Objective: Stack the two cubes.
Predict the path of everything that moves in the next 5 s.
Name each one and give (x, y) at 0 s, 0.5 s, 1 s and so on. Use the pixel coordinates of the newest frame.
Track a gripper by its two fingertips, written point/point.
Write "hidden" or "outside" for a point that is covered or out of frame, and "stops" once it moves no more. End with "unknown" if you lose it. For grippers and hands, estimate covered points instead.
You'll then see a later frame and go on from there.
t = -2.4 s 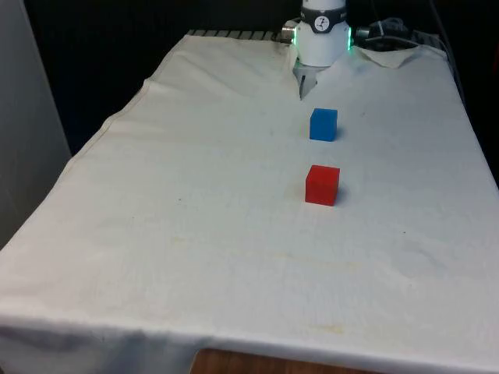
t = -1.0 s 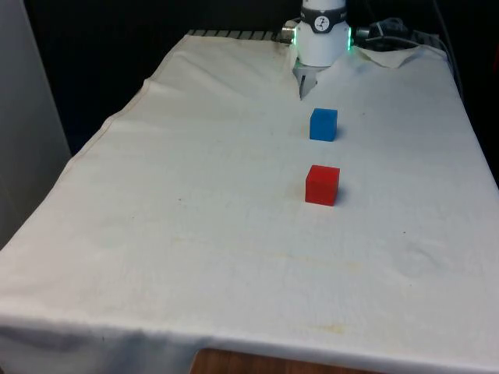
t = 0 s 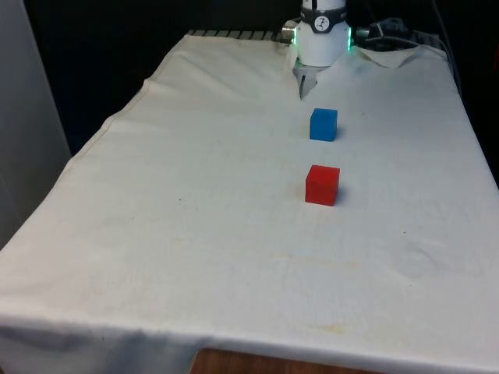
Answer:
robot gripper: (314, 9)/(365, 9) (315, 17)/(366, 18) (317, 44)/(367, 45) (318, 64)/(366, 65) (317, 75)/(364, 76) (313, 92)/(360, 93) (310, 102)/(357, 103) (305, 104)/(351, 106) (299, 105)/(344, 107) (296, 108)/(340, 111) (296, 114)/(341, 116)

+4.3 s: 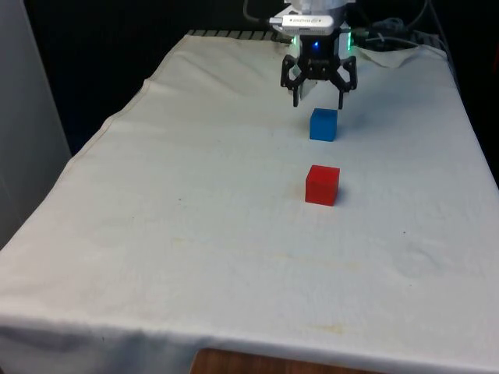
blue cube: (324, 125) (324, 125) (324, 125) (323, 125) (320, 125) (318, 116) (323, 99) (328, 80) (333, 70) (337, 79) (343, 86)
robot gripper: (296, 106)/(340, 108) (296, 112)/(340, 114) (296, 119)/(340, 121) (296, 127)/(338, 130) (300, 132)/(333, 135) (304, 126)/(332, 127) (309, 109)/(337, 110) (313, 92)/(343, 92) (317, 83)/(349, 82) (321, 92)/(352, 91) (327, 100)/(360, 98)

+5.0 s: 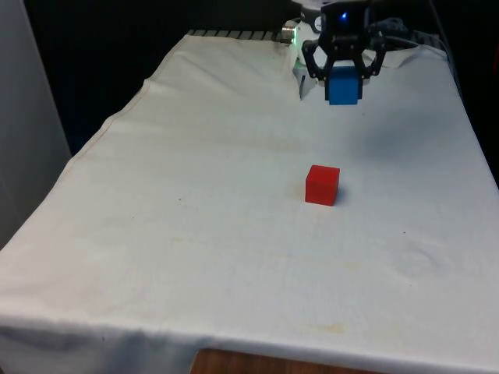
blue cube: (343, 86) (351, 86) (352, 90) (351, 109) (347, 133) (338, 147) (329, 153) (321, 160) stops
robot gripper: (327, 100)/(360, 98) (334, 101)/(367, 99) (336, 104)/(370, 103) (334, 123)/(369, 122) (329, 147)/(365, 147) (320, 161)/(355, 161) (311, 167)/(346, 168) (303, 172)/(338, 174) (297, 170)/(341, 171) (288, 165)/(345, 168) (289, 148)/(347, 150)

